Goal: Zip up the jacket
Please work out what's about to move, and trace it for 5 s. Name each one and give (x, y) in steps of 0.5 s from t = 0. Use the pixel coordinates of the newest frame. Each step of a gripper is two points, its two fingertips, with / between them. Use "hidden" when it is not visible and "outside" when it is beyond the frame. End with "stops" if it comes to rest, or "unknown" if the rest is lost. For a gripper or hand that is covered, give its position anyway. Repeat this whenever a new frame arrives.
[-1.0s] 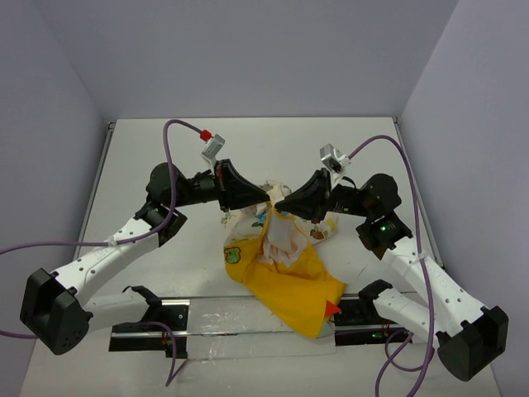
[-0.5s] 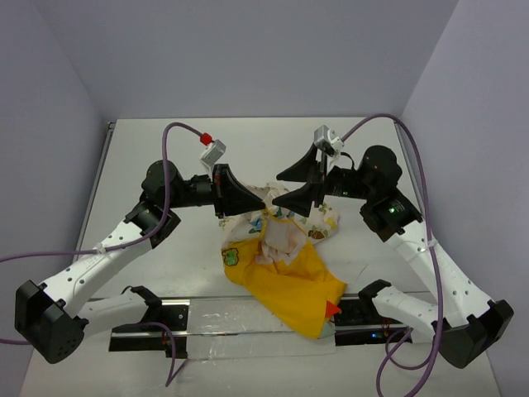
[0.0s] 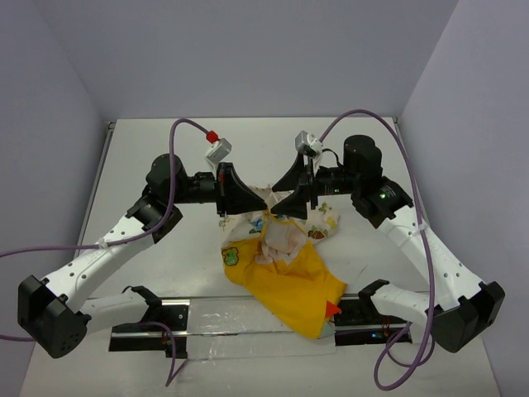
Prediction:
yellow and white patterned jacket: (283, 263) (283, 263) (283, 263) (283, 263) (283, 257) (283, 254) stops
robot's left gripper: (266, 204)/(266, 204) (268, 204)/(268, 204) (268, 204)/(268, 204) (254, 183)/(260, 200) (255, 209)/(259, 215) (260, 195)/(265, 199) (262, 191)/(268, 195) (267, 186)/(271, 193) (269, 189)/(270, 191) (268, 191)/(268, 191) (267, 195)/(267, 195)
robot's right gripper: (270, 210)/(271, 190) (268, 211)/(268, 199) (267, 206)/(267, 206) (267, 199)/(267, 199) (267, 178)/(267, 178) stops

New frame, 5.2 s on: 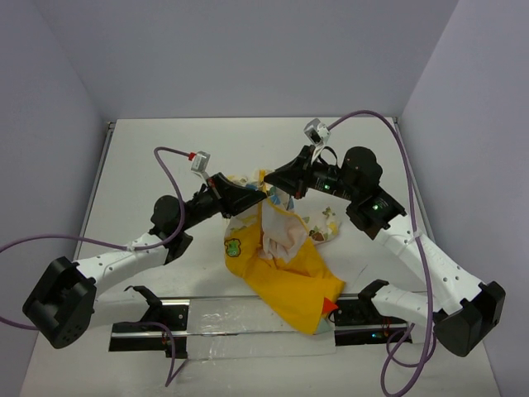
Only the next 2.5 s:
yellow and white patterned jacket: (283, 251) (281, 240) (276, 222) (278, 198) (301, 176) (311, 182)
robot's left gripper: (266, 195)/(266, 195) (273, 217)/(273, 217) (265, 245)/(265, 245) (256, 243)/(256, 243) (203, 144)/(203, 144) (197, 173)/(213, 165)
robot's right gripper: (266, 174)/(266, 174) (271, 146)/(271, 146) (286, 102)/(286, 102) (294, 90)/(294, 90) (300, 108)/(324, 106) (334, 148)/(362, 159)

